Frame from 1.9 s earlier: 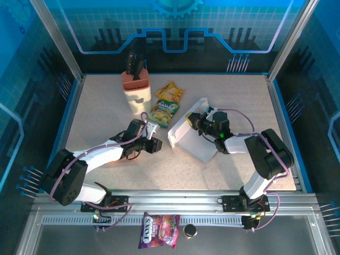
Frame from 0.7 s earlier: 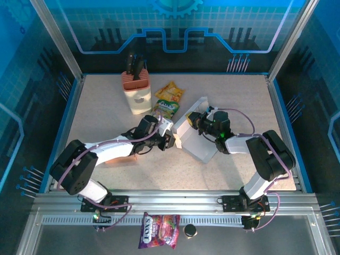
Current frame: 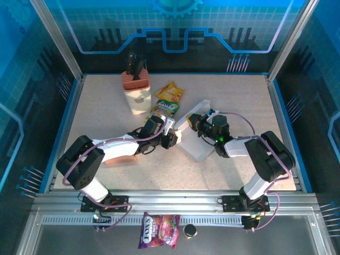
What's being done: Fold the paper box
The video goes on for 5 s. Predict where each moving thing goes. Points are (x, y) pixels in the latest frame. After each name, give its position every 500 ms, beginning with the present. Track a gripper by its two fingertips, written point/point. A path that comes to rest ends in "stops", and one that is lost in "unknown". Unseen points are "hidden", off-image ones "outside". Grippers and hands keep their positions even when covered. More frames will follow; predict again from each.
white paper box: (197, 131) (195, 133) (195, 134) (194, 135) (194, 136) (194, 138) (193, 139) (191, 137) (190, 135) (189, 133) (190, 132)
robot's left gripper: (172, 136)/(176, 138) (171, 134)/(176, 136) (171, 132)/(175, 133) (172, 130)/(173, 130) (171, 129)/(172, 129) (172, 129)/(172, 129) (169, 130)/(169, 130) (165, 129)/(165, 129) stops
robot's right gripper: (187, 117)/(187, 117) (187, 116)/(187, 117) (188, 116)/(188, 116) (189, 115)/(189, 116) (189, 116)/(188, 117) (194, 107)/(195, 116) (217, 100)/(221, 108) (212, 105)/(217, 112) (208, 119)/(213, 124) (208, 123)/(214, 128) (209, 125)/(213, 128)

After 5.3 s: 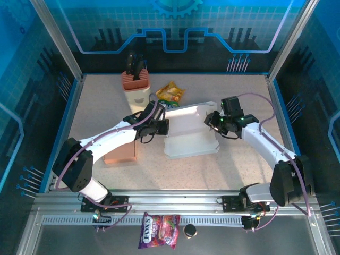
white paper box: (190, 131) (190, 131) (190, 131) (190, 131) (187, 124) (184, 115) (183, 113) (183, 113) (182, 115) stops
robot's left gripper: (166, 127)/(166, 127) (166, 127)/(166, 127) (166, 127)/(166, 127) (166, 126)/(166, 126) (166, 124)/(166, 124) (163, 114)/(163, 114) stops
robot's right gripper: (207, 122)/(211, 125) (203, 116)/(207, 119) (207, 94)/(210, 97) (203, 101)/(209, 105) (199, 100)/(206, 104) (222, 89)/(226, 92) (213, 89)/(215, 91) (210, 93)/(211, 95) (207, 98)/(209, 99) (203, 100)/(207, 100) (201, 101)/(206, 101)

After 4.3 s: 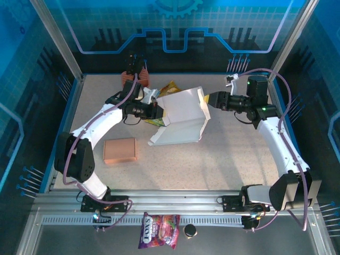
white paper box: (182, 116) (180, 116) (179, 117) (180, 115) (182, 114) (184, 113) (186, 113) (189, 113) (191, 114) (193, 114) (195, 115)
robot's left gripper: (165, 115)/(165, 115) (165, 115)/(165, 115) (165, 115)/(165, 115) (165, 115)/(165, 115) (166, 115)/(166, 115) (166, 116)/(167, 116) (166, 117)/(166, 117) (167, 118)/(168, 118) (169, 118)/(169, 118) (169, 119)/(170, 119) (171, 120)/(171, 120)
robot's right gripper: (205, 99)/(208, 100) (202, 100)/(206, 101) (200, 101)/(206, 101) (200, 102)/(206, 102) (203, 101)/(207, 101) (204, 101)/(212, 100) (205, 101)/(209, 100) (210, 100)/(211, 100) (207, 102)/(213, 101) (208, 104)/(213, 103) (210, 104)/(215, 103)

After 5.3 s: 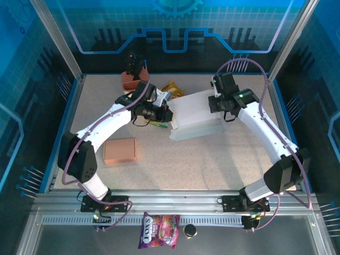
white paper box: (197, 114) (201, 122) (198, 132) (195, 141) stops
robot's left gripper: (173, 119)/(173, 119) (177, 122)/(177, 122) (177, 124)/(177, 124) (177, 140)/(177, 140) (176, 141)/(178, 141) (173, 140)/(179, 140) (177, 140)/(177, 140) (177, 141)/(178, 141) (173, 140)/(182, 140) (173, 134)/(183, 134) (171, 135)/(178, 135)
robot's right gripper: (216, 103)/(217, 103) (222, 108)/(222, 108) (222, 112)/(222, 112) (218, 132)/(219, 132) (218, 134)/(219, 134) (219, 136)/(219, 135) (218, 135)/(218, 135) (218, 138)/(219, 138) (217, 135)/(217, 135) stops

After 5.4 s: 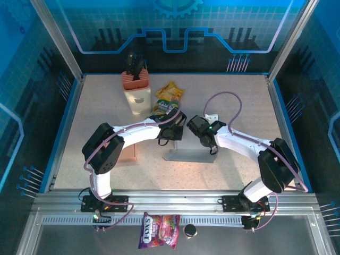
white paper box: (194, 141) (198, 140) (201, 139) (212, 133) (212, 132) (205, 135) (203, 135) (202, 136) stops
robot's left gripper: (176, 135)/(176, 135) (172, 134)/(180, 135) (170, 117)/(180, 115) (160, 130)/(168, 128) (173, 143)/(181, 142) (176, 142)/(183, 140) (178, 139)/(185, 138) (178, 138)/(185, 136) (169, 130)/(176, 130) (150, 144)/(158, 145) (147, 151)/(155, 152)
robot's right gripper: (217, 135)/(217, 135) (217, 136)/(218, 135) (223, 138)/(224, 138) (233, 145)/(234, 146) (219, 157)/(219, 157) (211, 146)/(215, 155) (192, 119)/(201, 123) (184, 123)/(188, 123) (189, 118)/(189, 118) (205, 117)/(206, 118) (204, 116)/(204, 116)

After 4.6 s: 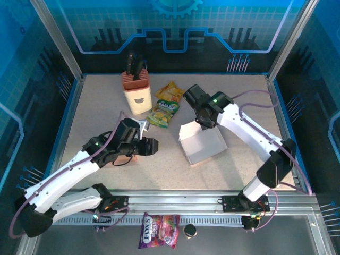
white paper box: (202, 140) (201, 137) (200, 136) (200, 135) (200, 135) (200, 135) (199, 133) (197, 131) (194, 128) (192, 126) (192, 123)
robot's left gripper: (150, 145)/(158, 146) (148, 151)/(156, 152) (154, 150)/(162, 150) (168, 133)/(177, 134) (171, 131)/(180, 132) (174, 131)/(180, 132) (176, 130)/(178, 130) (175, 125)/(175, 125) (169, 120)/(169, 120) (170, 119)/(171, 119) (172, 116)/(172, 116)
robot's right gripper: (205, 117)/(205, 118) (204, 115)/(204, 117) (213, 97)/(218, 104) (222, 112)/(231, 113) (218, 118)/(225, 117) (217, 117)/(221, 115) (218, 115)/(218, 115) (217, 115)/(220, 114) (215, 115)/(222, 113) (213, 113)/(215, 113) (213, 111)/(213, 111)

